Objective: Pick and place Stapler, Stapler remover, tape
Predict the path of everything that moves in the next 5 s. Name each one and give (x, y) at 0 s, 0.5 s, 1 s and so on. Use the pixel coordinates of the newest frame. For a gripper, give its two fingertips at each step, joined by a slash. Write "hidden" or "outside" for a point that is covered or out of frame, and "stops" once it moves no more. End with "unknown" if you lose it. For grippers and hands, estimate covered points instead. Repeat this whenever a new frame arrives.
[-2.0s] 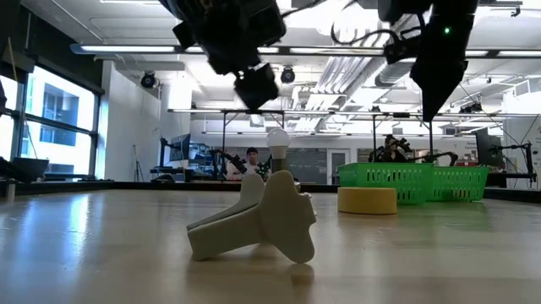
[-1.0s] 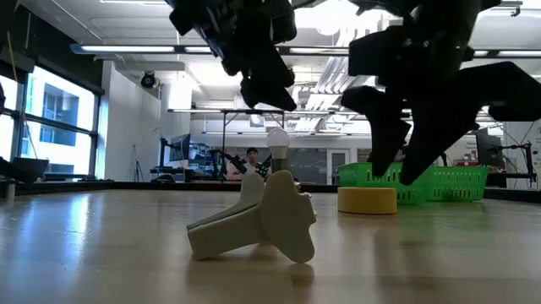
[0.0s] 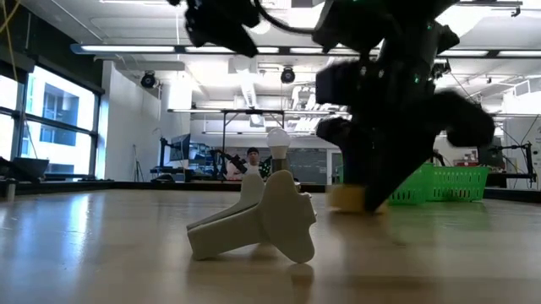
yellow tape roll: (358, 198) (343, 187) hidden hidden hidden hidden hidden hidden hidden hidden hidden
robot's left gripper: (257, 55)/(258, 28) (227, 45)/(232, 23) (208, 54)/(222, 46) (258, 0)/outside outside outside outside outside outside outside outside
robot's right gripper: (374, 220)/(355, 214) (345, 202)/(342, 201) (343, 69)/(340, 69) outside outside outside outside outside outside outside outside

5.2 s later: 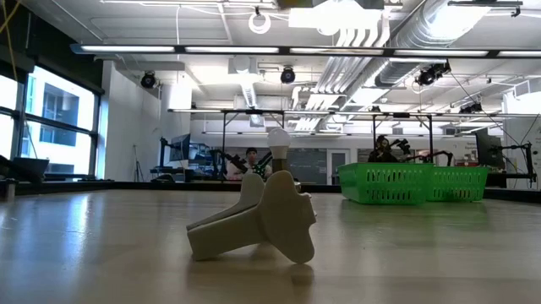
robot's left gripper: outside outside outside outside outside outside outside outside outside outside (163, 109)/(161, 101)
robot's right gripper: outside (361, 14)/(360, 11) (362, 21)/(360, 20) (365, 21)/(361, 23) (363, 18)/(360, 21) (364, 18)/(360, 21) (366, 22)/(361, 24) (363, 46)/(358, 44) (363, 46)/(357, 44) (369, 36)/(356, 39) outside/(361, 22)

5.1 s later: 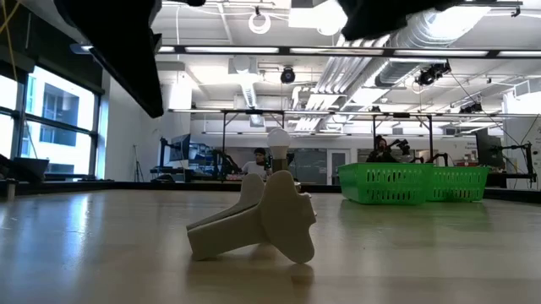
light gray staple remover: (256, 219) (256, 219) (256, 219) (256, 219) (258, 214) (261, 199) (279, 135) (342, 47) (354, 119) hidden hidden
robot's left gripper: (160, 116)/(158, 109) (114, 112)/(111, 111) (25, 94)/(15, 99) outside outside outside outside (10, 55)/outside (16, 50)/outside (79, 50)/(70, 43) (192, 16)/(195, 26)
robot's right gripper: (393, 7)/(350, 30) (339, 104)/(285, 116) (272, 102)/(227, 115) (258, 124)/(221, 136) (262, 223)/(227, 211) (255, 237)/(235, 228) (280, 158)/(273, 153) (333, 45)/(333, 45) (355, 149)/(356, 150) (365, 163)/(367, 164) (391, 104)/(384, 114)

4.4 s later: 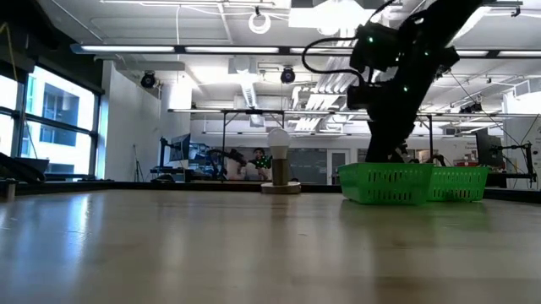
robot's left gripper: (61, 46)/(50, 36) (174, 32)/(177, 40) outside outside outside outside outside outside outside (66, 3)/(66, 3) (44, 28)/(44, 28)
robot's right gripper: (365, 170)/(367, 170) (384, 116)/(380, 124) (401, 63)/(382, 87) (340, 58)/(320, 72) outside outside outside outside outside outside (447, 32)/(447, 32)

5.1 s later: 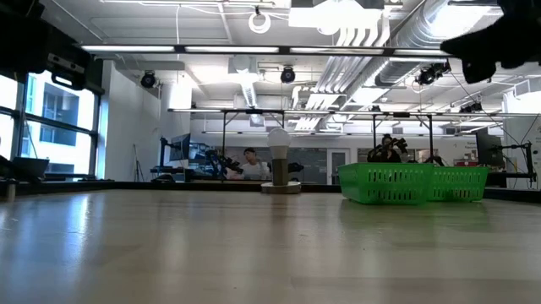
robot's left gripper: (44, 29)/(44, 29) (35, 28)/(35, 28) (36, 31)/(36, 31) (46, 34)/(46, 34) (49, 34)/(49, 34) (52, 34)/(52, 34) (54, 35)/(54, 35) (44, 32)/(44, 32) (66, 38)/(66, 38) (39, 28)/(39, 28) (26, 25)/(26, 25)
robot's right gripper: (443, 43)/(443, 43) (433, 78)/(433, 78) (427, 82)/(427, 82) (420, 89)/(420, 89) (421, 55)/(421, 55) (427, 34)/(427, 34) (422, 46)/(422, 46) (417, 66)/(417, 66) (413, 75)/(413, 75) stops

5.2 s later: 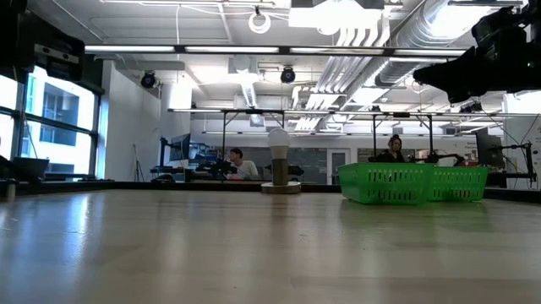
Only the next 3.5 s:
robot's left gripper: (8, 12)/(8, 12) (32, 19)/(32, 19) (119, 60)/(119, 60) (143, 79)/(143, 79) (138, 74)/(138, 74) stops

